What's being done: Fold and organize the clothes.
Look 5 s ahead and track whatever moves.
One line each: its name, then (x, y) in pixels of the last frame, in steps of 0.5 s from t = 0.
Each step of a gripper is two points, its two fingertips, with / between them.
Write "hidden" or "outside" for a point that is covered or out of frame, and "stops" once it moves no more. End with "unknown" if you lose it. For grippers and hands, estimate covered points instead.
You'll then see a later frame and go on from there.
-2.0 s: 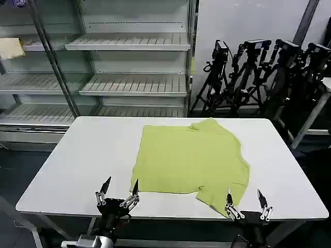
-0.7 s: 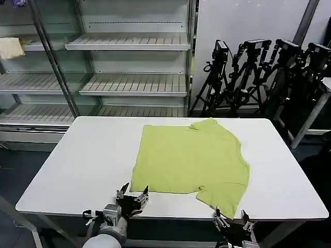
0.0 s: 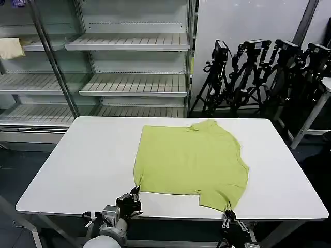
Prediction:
lime green T-shirt: (192, 163) (192, 167) (192, 166) (192, 160) (192, 158) (191, 158) (191, 159) (191, 159) (191, 159) (192, 160) (193, 170)
robot's left gripper: (138, 188)/(139, 188) (135, 188)/(135, 188) (132, 183)/(133, 183) (137, 171)/(137, 171) (138, 162)/(139, 162) (132, 161)/(147, 163) (128, 162)/(146, 164) (129, 169)/(147, 171) (139, 172)/(140, 172) (138, 174)/(140, 174) (137, 184)/(139, 184)
robot's right gripper: (226, 208)/(226, 208) (237, 201)/(237, 201) (245, 185)/(245, 185) (243, 168)/(243, 168) (238, 160)/(238, 160) (228, 161)/(234, 160) (225, 164)/(244, 163) (235, 172)/(254, 172) (242, 178)/(242, 178) (244, 179)/(244, 179) (248, 189)/(248, 189)

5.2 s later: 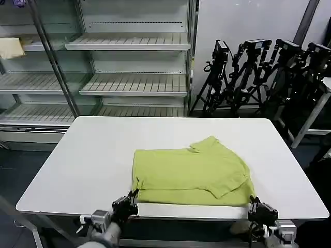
lime green T-shirt: (194, 175) (193, 181) (193, 181) (193, 181) (193, 181) (193, 181) (193, 181) (193, 180) (192, 179) (192, 181) (192, 186)
robot's left gripper: (128, 191)/(146, 193) (118, 193)/(138, 195) (117, 176)/(137, 177) (126, 157)/(143, 158) (133, 152)/(150, 154) (140, 152)/(142, 152) (142, 154)/(143, 154) (143, 151)/(144, 151) (139, 147)/(140, 147) (141, 155)/(143, 155) (139, 165)/(141, 165)
robot's right gripper: (237, 198)/(258, 196) (243, 194)/(267, 191) (238, 166)/(260, 165) (220, 146)/(238, 146) (209, 139)/(225, 139) (211, 139)/(214, 139) (212, 143)/(212, 143) (212, 141)/(212, 141) (220, 131)/(220, 131) (228, 137)/(228, 137) (234, 150)/(234, 150)

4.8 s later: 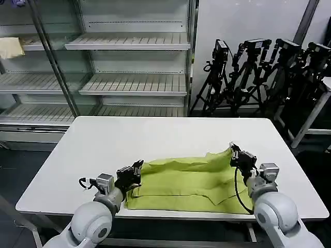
lime green T-shirt: (192, 184) (191, 189) (191, 190) (191, 191) (191, 191) (192, 191) (182, 190) (162, 187) (158, 182) (170, 182) (176, 186)
robot's left gripper: (141, 162)/(142, 162) (137, 172)/(139, 173) (129, 176)/(148, 182) (130, 182)/(149, 185) (140, 186)/(141, 186) (141, 186)/(141, 186) (135, 179)/(135, 179) (102, 168)/(102, 167) (122, 150)/(122, 150) (159, 154)/(159, 154) (180, 167)/(181, 166)
robot's right gripper: (231, 144)/(231, 144) (235, 161)/(235, 161) (227, 172)/(247, 171) (231, 180)/(252, 180) (232, 183)/(253, 183) (232, 184)/(254, 184) (234, 183)/(256, 184) (234, 182)/(256, 183) (236, 184)/(258, 184) (234, 184)/(257, 184) (233, 183)/(256, 183)

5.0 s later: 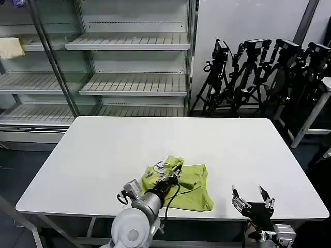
lime green T-shirt: (176, 186) (178, 188) (178, 188) (178, 188) (178, 188) (182, 188) (182, 188) (161, 185) (96, 164) (87, 157) (117, 160)
robot's left gripper: (180, 167)/(181, 166) (186, 164)/(203, 162) (167, 162)/(185, 162) (145, 171)/(162, 171) (150, 177)/(158, 176) (160, 180)/(161, 180) (160, 176)/(160, 176) (142, 167)/(142, 167) (76, 144)/(77, 144) (87, 150)/(88, 151) (135, 160)/(135, 160)
robot's right gripper: (233, 183)/(256, 183) (233, 182)/(256, 182) (231, 181)/(253, 181) (232, 182)/(254, 182) (232, 182)/(255, 182) (232, 182)/(255, 183) (232, 183)/(255, 183) (230, 181)/(253, 181) (226, 177)/(247, 178) (229, 176)/(251, 177) (233, 180)/(256, 181)

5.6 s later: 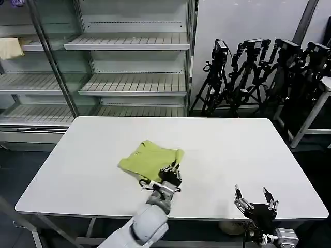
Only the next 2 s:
lime green T-shirt: (152, 162) (164, 162) (176, 161) (181, 161) (181, 161)
robot's left gripper: (177, 161)/(177, 162) (192, 149)/(210, 154) (199, 145)/(217, 145) (144, 145)/(163, 145) (117, 155)/(138, 158)
robot's right gripper: (236, 182)/(259, 184) (235, 182)/(258, 183) (233, 179)/(256, 179) (231, 174)/(255, 174) (230, 173)/(254, 172)

